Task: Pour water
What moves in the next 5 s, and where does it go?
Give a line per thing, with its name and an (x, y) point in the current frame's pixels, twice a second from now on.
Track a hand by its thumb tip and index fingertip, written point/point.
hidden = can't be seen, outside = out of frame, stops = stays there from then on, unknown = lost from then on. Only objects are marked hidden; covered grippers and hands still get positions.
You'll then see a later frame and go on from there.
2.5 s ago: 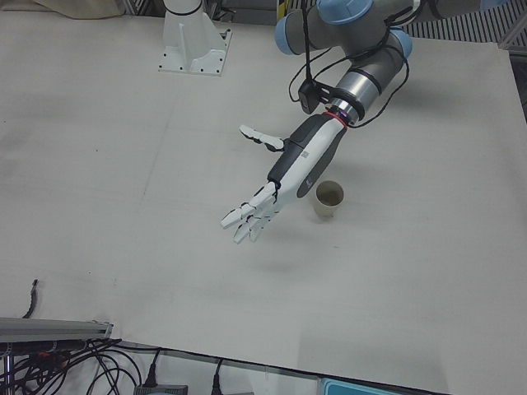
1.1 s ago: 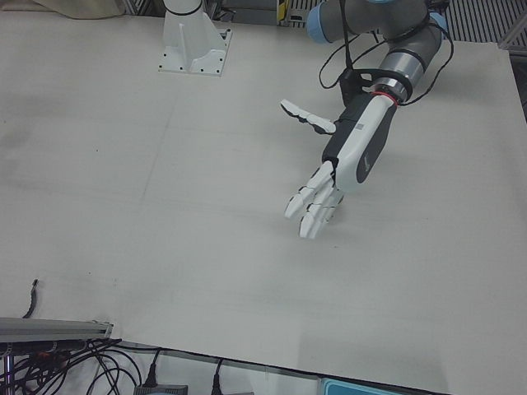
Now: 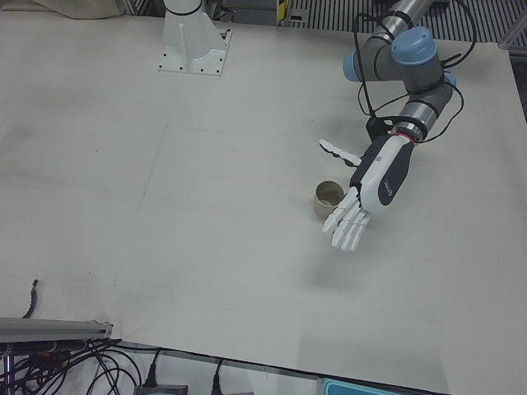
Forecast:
beige cup: (329, 198) (329, 198) (329, 198) (329, 198) (329, 198) (329, 198) (329, 198) (319, 194) stops
white five-fingered robot hand: (320, 142)/(324, 231) (339, 148)/(347, 234) (346, 149)/(354, 230) (346, 151)/(350, 226) (336, 161)/(332, 228) (330, 161)/(322, 224) (325, 161)/(313, 221) (313, 165)/(299, 220) (311, 169)/(297, 221) (311, 172)/(299, 213) (310, 176)/(301, 203)

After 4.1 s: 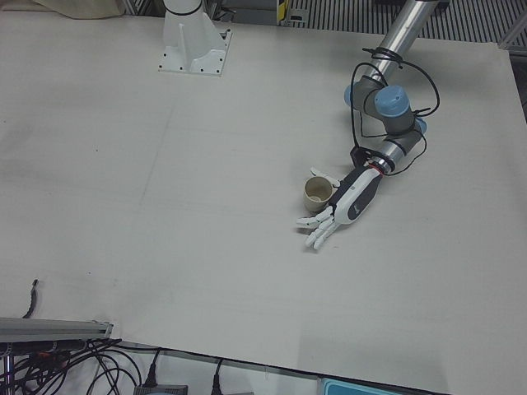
beige cup: (318, 194) (318, 194) (318, 194) (317, 192) (319, 187) (327, 181) (334, 180) (339, 183) (344, 186) (347, 185) (349, 185)
white five-fingered robot hand: (311, 170)/(297, 221) (311, 173)/(299, 212) (310, 176)/(302, 202) (309, 175)/(301, 197) (311, 172)/(303, 193) (317, 168)/(311, 187) (322, 168)/(318, 186) (326, 171)/(323, 190) (330, 175)/(329, 193) (332, 175)/(331, 193) (334, 175)/(333, 193)

